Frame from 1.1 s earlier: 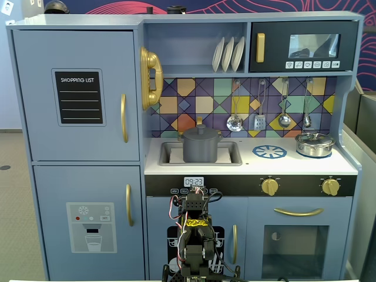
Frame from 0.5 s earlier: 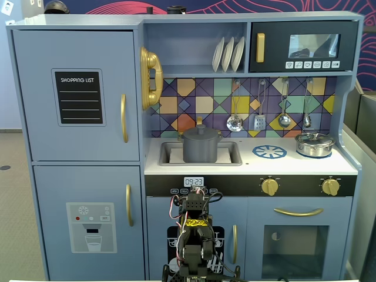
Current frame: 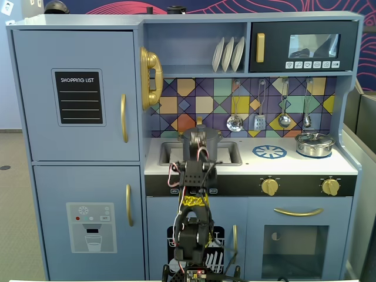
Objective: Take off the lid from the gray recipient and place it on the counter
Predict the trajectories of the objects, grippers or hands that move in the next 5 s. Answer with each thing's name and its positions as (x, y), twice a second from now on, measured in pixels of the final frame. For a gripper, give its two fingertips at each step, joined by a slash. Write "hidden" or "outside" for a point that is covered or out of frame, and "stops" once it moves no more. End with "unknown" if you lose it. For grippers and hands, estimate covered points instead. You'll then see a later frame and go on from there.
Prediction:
gray pot lid: (201, 133) (201, 133) (201, 133) (201, 133) (201, 132) (200, 131) (208, 123) (254, 139) (263, 153) (264, 157) (265, 160)
black robot gripper: (195, 169)/(201, 169) (192, 141)/(202, 141) (193, 132)/(209, 131) (196, 129)/(212, 128) (196, 128)/(209, 128) (197, 126)/(203, 126) (204, 118)/(211, 118) (250, 135)/(257, 134) (260, 148)/(266, 147) (261, 152)/(267, 151) (261, 154)/(269, 152)

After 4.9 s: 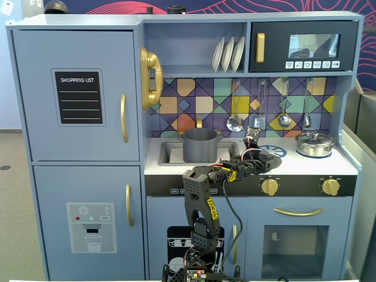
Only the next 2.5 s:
black robot gripper: (262, 155)/(269, 154) (259, 149)/(271, 146) (223, 168)/(232, 168) (207, 188)/(214, 189) (199, 208)/(206, 208) (194, 220)/(200, 220)

